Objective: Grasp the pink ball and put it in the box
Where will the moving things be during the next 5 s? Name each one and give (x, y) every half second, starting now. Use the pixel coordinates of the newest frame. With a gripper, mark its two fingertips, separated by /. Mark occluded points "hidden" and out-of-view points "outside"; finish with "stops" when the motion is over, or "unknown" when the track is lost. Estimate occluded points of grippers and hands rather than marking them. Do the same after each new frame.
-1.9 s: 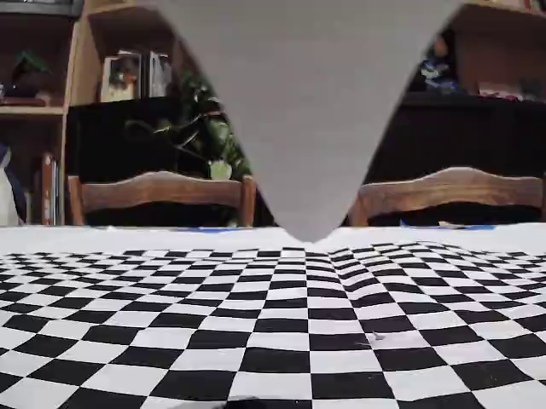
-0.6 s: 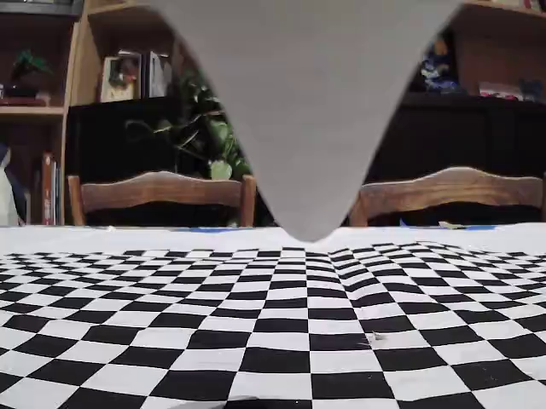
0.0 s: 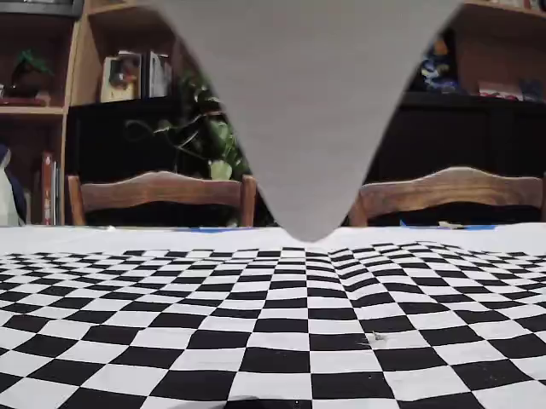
gripper: (305, 237)/(309, 241) (305, 237)/(309, 241) (305, 237)/(309, 241) (305, 237)/(309, 241) (305, 237)/(309, 241) (305, 237)/(309, 241) (305, 237)/(309, 241) (306, 205)/(309, 209) (307, 127)/(311, 130) (308, 48)/(312, 51) outside

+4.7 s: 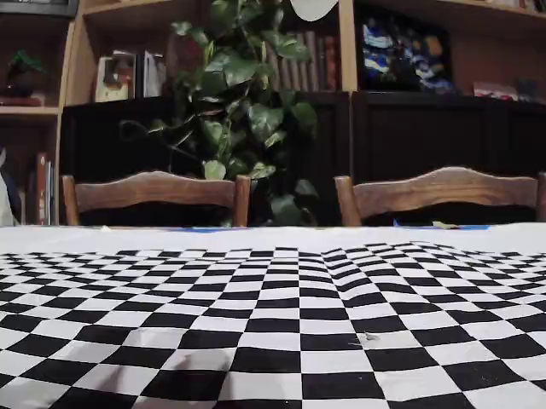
pink ball: hidden hidden hidden hidden hidden hidden (504, 269) (411, 271) (340, 273) (302, 274) (264, 274)
gripper: (309, 17)/(312, 20) outside outside outside outside outside outside outside outside outside (154, 4)/(337, 2)

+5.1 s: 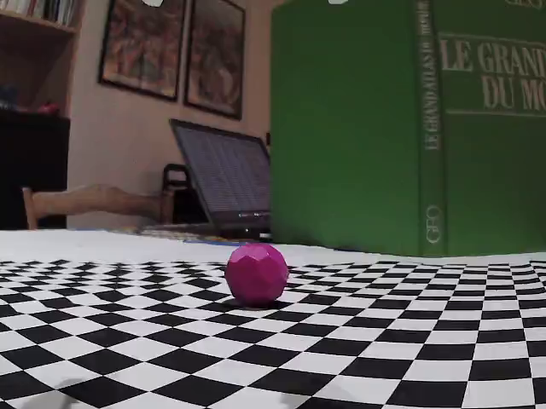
pink ball: (257, 274) (266, 274) (268, 274) (265, 274) (259, 273) (251, 273) (248, 273) (248, 273) (249, 273) (255, 272) (263, 272)
gripper: (154, 4)/(337, 2) (148, 63)/(340, 62) (152, 85)/(339, 85) (158, 102)/(337, 103) (165, 127)/(335, 129) (174, 151)/(331, 153) (183, 172)/(329, 174) (190, 192)/(327, 194) (197, 212)/(325, 215) (203, 233)/(323, 236) (204, 253)/(323, 256)

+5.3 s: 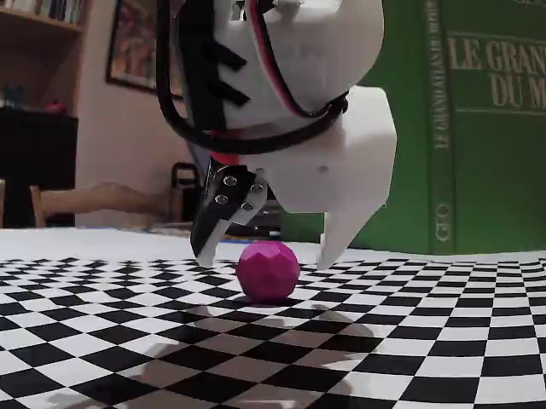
pink ball: (268, 272) (268, 272) (268, 272) (268, 272) (268, 272) (268, 272) (271, 255) (279, 211) (286, 168) (288, 94) (287, 42)
gripper: (206, 265)/(322, 268) (208, 272)/(322, 275) (211, 279)/(321, 282) (214, 286)/(320, 289) (216, 288)/(319, 291) (217, 290)/(319, 293) (224, 275)/(319, 278) (236, 236)/(319, 238) (249, 198)/(320, 198) (252, 127)/(321, 127) (249, 70)/(321, 70)

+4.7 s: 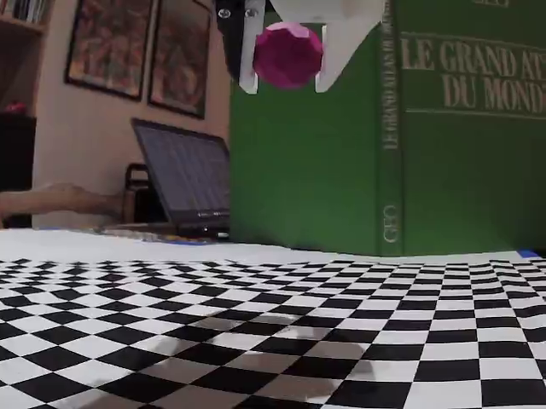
pink ball: (288, 55) (287, 32) (287, 9) (286, 1) (285, 2) (286, 1) (287, 0) (288, 0) (288, 0) hidden hidden
gripper: (250, 90)/(321, 90) (249, 57)/(322, 56) (247, 23)/(323, 21) (247, 13)/(324, 11) (247, 20)/(324, 18) (247, 15)/(325, 14) (247, 11)/(326, 9) (247, 7)/(327, 6) (246, 7)/(327, 5) (245, 8)/(327, 5) (244, 20)/(327, 18)

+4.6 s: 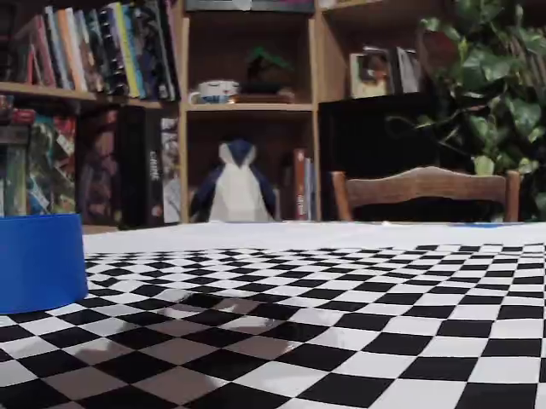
pink ball: hidden hidden hidden (288, 19) (288, 47) (289, 74) (289, 90) (289, 107) (289, 120) (289, 133) (288, 149)
gripper: (245, 8)/(327, 5) (243, 23)/(327, 21) (242, 39)/(328, 37) (241, 57)/(328, 56) (242, 88)/(328, 87) (244, 118)/(328, 117) (246, 132)/(327, 131) (248, 146)/(326, 145) (249, 159)/(324, 157) (250, 171)/(323, 169) (248, 186)/(324, 185)

